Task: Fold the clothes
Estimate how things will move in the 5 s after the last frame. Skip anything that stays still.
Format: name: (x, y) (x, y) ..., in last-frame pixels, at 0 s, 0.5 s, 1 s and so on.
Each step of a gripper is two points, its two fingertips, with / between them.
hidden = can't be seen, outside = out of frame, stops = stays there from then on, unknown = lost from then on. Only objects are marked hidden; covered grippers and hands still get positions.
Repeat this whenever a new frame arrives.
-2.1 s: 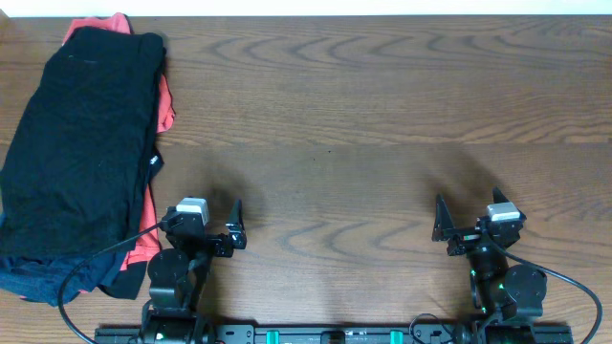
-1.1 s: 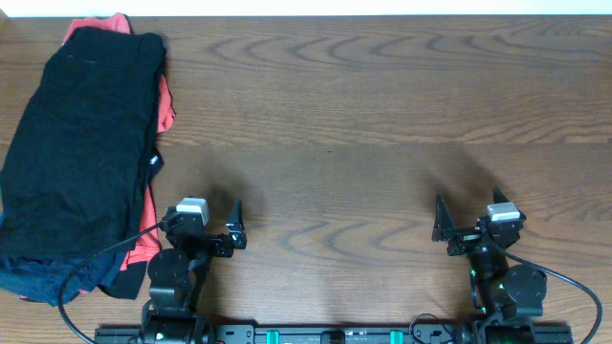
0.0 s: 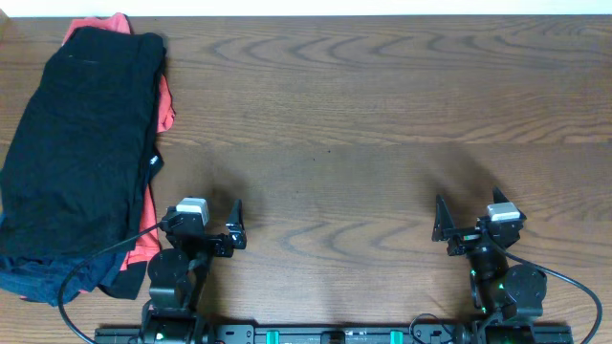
black shorts: (84, 148) (84, 148) (84, 148) (84, 148) (84, 148) (84, 148) (84, 148) (84, 148) (92, 147) (134, 142) (257, 159)
robot's left gripper: (193, 200)/(238, 201) (191, 196)/(237, 198) (173, 181)/(224, 181) (160, 129)/(216, 129) (183, 113)/(232, 114) (147, 81)/(195, 81) (111, 96)/(159, 94) (123, 113)/(155, 109) (140, 104)/(141, 103) (221, 43)/(222, 43) (373, 65)/(374, 66)
robot's right gripper: (439, 195)/(491, 189) (445, 187)/(500, 180) (451, 182)/(509, 174) (447, 115)/(508, 98) (409, 80)/(451, 65) (404, 83)/(443, 73) (388, 96)/(425, 87) (386, 97)/(417, 89) (392, 95)/(413, 89) (425, 81)/(443, 77) (483, 89)/(502, 88)

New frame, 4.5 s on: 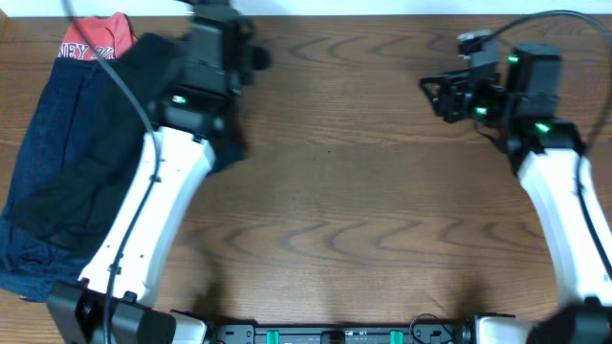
black shorts: (134, 142) (257, 159) (305, 165) (308, 166) (308, 166) (308, 166) (307, 168) (304, 179) (300, 188) stops
robot's left gripper: (221, 43)/(222, 43) (373, 65)/(374, 66) (413, 94)/(414, 95) (307, 56)/(342, 58) (251, 82)/(287, 79) (242, 83)/(278, 80) (236, 83)/(273, 79) stops
robot's right gripper: (425, 81)/(443, 77) (483, 89)/(502, 88) (500, 95)/(524, 96) (495, 96)/(520, 100) (425, 134)/(457, 137) (381, 167)/(399, 156) (393, 175)/(393, 175) (365, 222)/(365, 222) (344, 198)/(375, 189) (386, 112)/(425, 111) (400, 127)/(405, 127)

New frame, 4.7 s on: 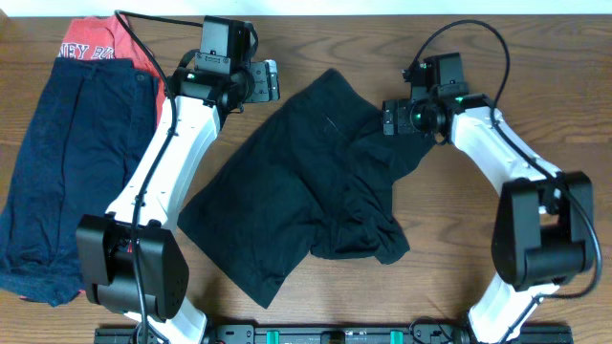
black shorts: (300, 188) (300, 188) (300, 188) (300, 188) (300, 188) (319, 195) (326, 199) (327, 200) (327, 193) (339, 161) (382, 119)
robot's left gripper: (236, 82)/(273, 78) (236, 82)/(273, 78) (236, 82)/(273, 78) (222, 85)/(258, 80) (222, 86)/(258, 80) (222, 86)/(258, 80) (222, 85)/(258, 80) (222, 85)/(258, 80) (222, 85)/(258, 80) (222, 85)/(258, 80) (222, 94)/(258, 88)
robot's right gripper: (381, 118)/(418, 117) (412, 138)/(412, 138) (405, 123)/(425, 125) (340, 117)/(377, 112) (392, 148)/(392, 148) (445, 167)/(447, 167) (412, 137)/(451, 140) (356, 118)/(386, 110) (335, 132)/(363, 118) (333, 91)/(364, 81) (408, 56)/(440, 58)

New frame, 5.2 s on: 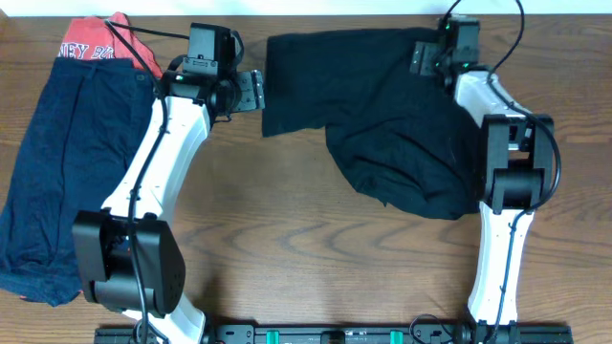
black shorts: (393, 111) (393, 111) (393, 111) (393, 111) (393, 111) (393, 110) (393, 110) (391, 109) (365, 113) (350, 118) (342, 121)
robot's left gripper: (223, 97)/(259, 92) (264, 123)/(297, 130) (337, 185)/(357, 208) (350, 187)/(377, 211) (359, 183)/(387, 203) (356, 190)/(382, 206) (363, 178)/(389, 194) (370, 181)/(371, 182) (334, 130)/(335, 131) (324, 143)/(325, 144) (295, 157)/(296, 158)
robot's right gripper: (418, 53)/(454, 58) (417, 48)/(457, 53) (427, 37)/(470, 42) (427, 43)/(470, 47) (428, 45)/(471, 49) (430, 47)/(474, 49) (430, 46)/(474, 49) (430, 46)/(474, 49) (428, 60)/(471, 63) (391, 113)/(425, 117) (380, 153)/(417, 152)

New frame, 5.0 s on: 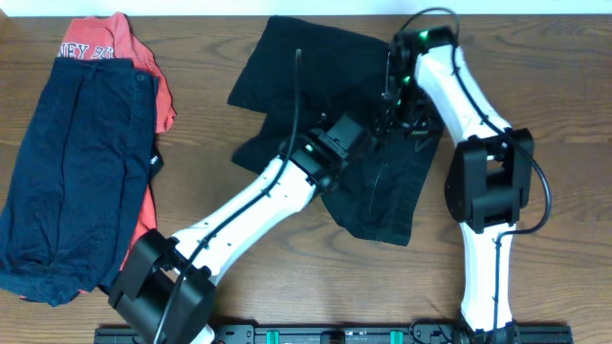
black shorts: (342, 121) (347, 124) (363, 129) (373, 129) (384, 130) (390, 130) (389, 130) (386, 130) (358, 131) stops
robot's left gripper: (295, 157)/(296, 158) (260, 158)/(285, 177) (262, 168)/(294, 192) (270, 166)/(303, 184) (273, 157)/(302, 169) (278, 157)/(291, 161) (267, 153)/(291, 162) (274, 157)/(275, 158) (215, 128)/(247, 146) (230, 155)/(272, 170) (252, 202)/(289, 216)
robot's right gripper: (380, 153)/(417, 152) (381, 165)/(418, 169) (426, 135)/(464, 149) (457, 118)/(498, 132) (440, 106)/(482, 115) (439, 108)/(481, 117) (439, 109)/(481, 118) (439, 109)/(481, 118) (435, 111)/(477, 118) (432, 119)/(475, 126) (432, 119)/(475, 125)

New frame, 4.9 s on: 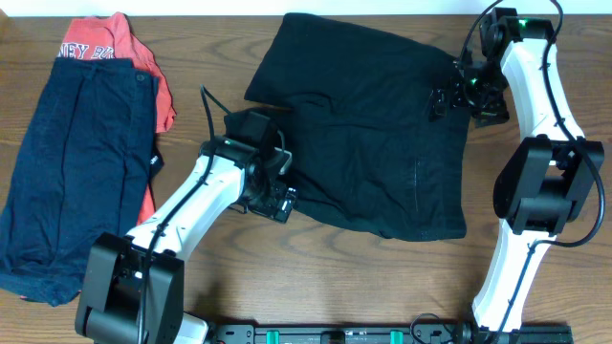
robot's left gripper: (249, 201)/(287, 215) (259, 205)/(285, 216) (249, 195)/(250, 196) (255, 199)/(280, 208) (267, 207)/(275, 210) (243, 212)/(244, 212) (202, 187)/(227, 197) (200, 188)/(232, 198) (207, 209)/(240, 211) (209, 215)/(242, 215) (209, 216)/(242, 216)
robot's right gripper: (432, 119)/(475, 125) (432, 118)/(475, 125) (432, 117)/(475, 123) (432, 117)/(475, 123) (432, 117)/(475, 123) (432, 117)/(475, 123) (432, 128)/(471, 135) (397, 136)/(442, 134) (380, 202)/(425, 206) (387, 244)/(426, 256) (403, 219)/(441, 232)

